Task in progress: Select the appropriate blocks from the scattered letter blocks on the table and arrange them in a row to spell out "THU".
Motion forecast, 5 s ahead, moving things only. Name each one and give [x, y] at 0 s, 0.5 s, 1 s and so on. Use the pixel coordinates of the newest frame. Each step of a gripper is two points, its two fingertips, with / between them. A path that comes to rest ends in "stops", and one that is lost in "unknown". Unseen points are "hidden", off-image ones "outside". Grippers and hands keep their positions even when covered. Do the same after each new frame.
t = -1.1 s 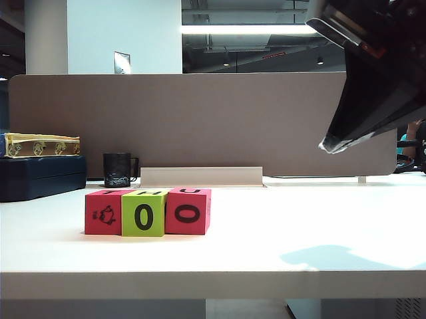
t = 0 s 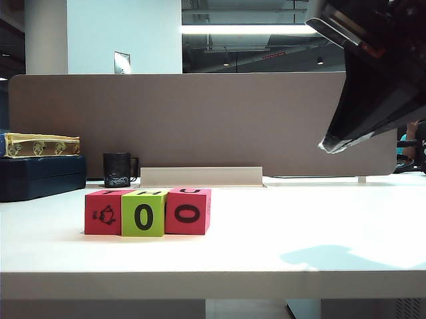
robot's right gripper: [327, 147]/[328, 148] [339, 148]/[341, 148] outside outside outside stops

